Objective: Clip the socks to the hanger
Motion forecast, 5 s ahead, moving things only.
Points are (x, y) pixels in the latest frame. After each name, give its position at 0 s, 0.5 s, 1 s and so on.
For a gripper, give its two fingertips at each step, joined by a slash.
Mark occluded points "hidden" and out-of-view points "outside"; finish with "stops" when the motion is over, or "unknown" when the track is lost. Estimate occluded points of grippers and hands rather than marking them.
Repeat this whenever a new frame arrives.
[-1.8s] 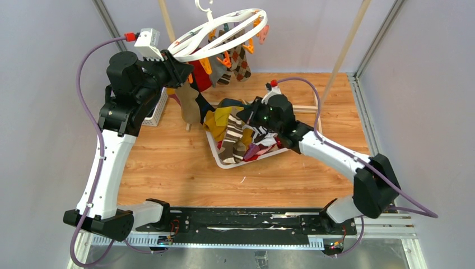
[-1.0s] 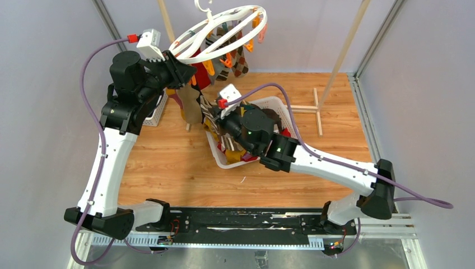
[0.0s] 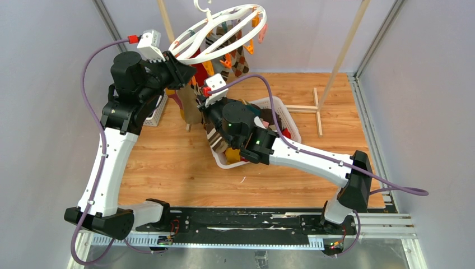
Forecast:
brown and cream striped sock: (212, 128) (210, 125) (204, 121) (203, 120) (203, 118) (202, 116) (199, 113) (203, 112) (209, 109) (212, 106) (203, 111)
robot's left gripper: (191, 68)/(195, 68) (191, 68)/(195, 68) (191, 69)/(195, 68) (191, 68)/(194, 68) (187, 69)/(196, 68) (183, 71)/(197, 70) (180, 71)/(194, 70) (175, 73)/(191, 72) (174, 74)/(191, 75) (182, 75)/(196, 77) (186, 72)/(203, 73)
robot's right gripper: (198, 95)/(199, 95) (197, 93)/(198, 93) (194, 92)/(195, 92) (194, 91)/(194, 91) (192, 91)/(193, 90) (184, 93)/(201, 86) (222, 75)/(238, 70) (213, 76)/(222, 72) (218, 74)/(221, 72) (220, 76)/(222, 75) (196, 80)/(198, 79)

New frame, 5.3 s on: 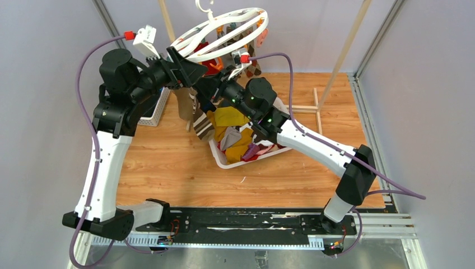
brown and cream striped sock: (200, 114) (200, 114) (199, 113) (198, 113) (195, 110) (193, 108) stops
white sock with black stripes: (263, 138) (263, 138) (263, 138) (263, 138) (263, 138) (263, 138) (263, 137) (261, 134) (247, 124) (242, 123) (246, 129)
robot's left gripper: (191, 68)/(207, 67) (195, 66)/(207, 63) (193, 65)/(202, 62) (195, 64)/(199, 62) (192, 60)/(195, 59) (186, 60)/(189, 60) stops
robot's right gripper: (193, 79)/(195, 78) (192, 78)/(194, 77) (189, 77)/(191, 76) (189, 77)/(191, 76) (216, 94)/(232, 89) (266, 126)/(282, 128) (265, 134)/(275, 136) (268, 119)/(268, 120) (251, 100)/(251, 101) (241, 111)/(241, 111) (251, 128)/(259, 127)

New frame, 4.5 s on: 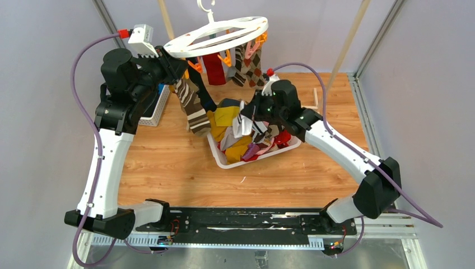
white sock with black stripes: (243, 123) (246, 129) (250, 134) (226, 132) (208, 131) (221, 139) (229, 144) stops
robot's right gripper: (241, 112)/(242, 112) (251, 128)/(259, 127) (254, 124)/(256, 124) (233, 113)/(233, 113) (210, 108)/(211, 108) (246, 125)/(247, 125) (246, 125)/(253, 125) (253, 130)/(264, 133) (249, 130)/(255, 133) (250, 134)/(255, 138) (252, 130)/(253, 132)

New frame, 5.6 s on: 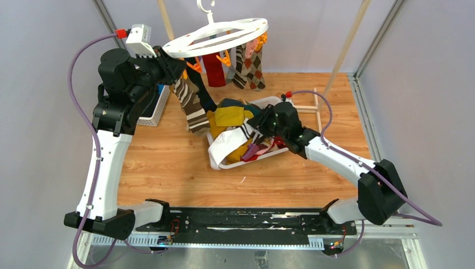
white sock with black stripes: (231, 142) (231, 142) (231, 142) (231, 142) (229, 141) (225, 139) (218, 126) (204, 114) (199, 108) (195, 111) (195, 111)
robot's right gripper: (248, 121)/(251, 124) (248, 125)/(254, 129) (249, 135)/(255, 139) (251, 132)/(256, 136) (249, 124)/(253, 129) (248, 117)/(248, 117) (222, 104)/(223, 104) (203, 95)/(203, 95) (194, 88)/(195, 88) (189, 89)/(189, 89) (187, 89)/(188, 89)

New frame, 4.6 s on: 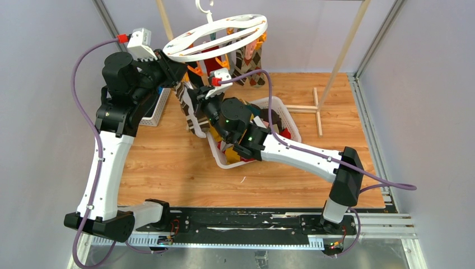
white sock with black stripes: (194, 111) (196, 111) (190, 112) (190, 113) (193, 110) (204, 103) (216, 104) (222, 102) (223, 101) (223, 101) (219, 100)
robot's left gripper: (184, 65)/(187, 65) (183, 65)/(186, 65) (183, 65)/(186, 65) (183, 65)/(186, 65) (178, 67)/(187, 66) (174, 70)/(185, 68) (177, 71)/(185, 70) (181, 74)/(186, 74) (182, 74)/(186, 74) (181, 73)/(185, 73) (176, 72)/(188, 72)
robot's right gripper: (188, 89)/(188, 89) (187, 89)/(187, 89) (186, 88)/(186, 88) (184, 86)/(185, 86) (182, 86)/(185, 85) (194, 87)/(209, 82) (230, 76)/(240, 72) (237, 73)/(240, 68) (233, 70)/(232, 66) (237, 70)/(236, 68) (219, 75)/(221, 73)

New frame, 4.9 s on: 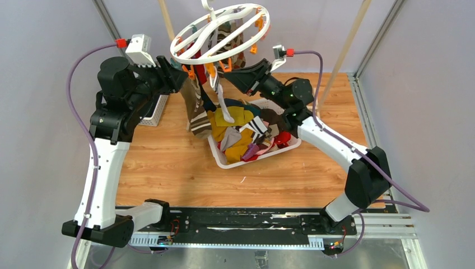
brown and cream striped sock: (197, 109) (194, 110) (189, 108) (187, 106) (184, 103) stops
white sock with black stripes: (221, 100) (206, 102) (195, 103) (194, 101) (193, 100) stops
robot's left gripper: (177, 72)/(187, 72) (177, 72)/(188, 71) (182, 66)/(194, 65) (190, 63)/(200, 62) (194, 62)/(199, 61) (190, 61)/(192, 61) stops
robot's right gripper: (224, 73)/(225, 71) (205, 79)/(207, 77) (192, 74)/(195, 72) (191, 73)/(194, 71) (191, 73)/(194, 71) (208, 103)/(227, 94) (267, 123)/(283, 125) (264, 132)/(276, 135) (266, 130)/(266, 130) (266, 121)/(271, 122) (257, 113)/(264, 114)

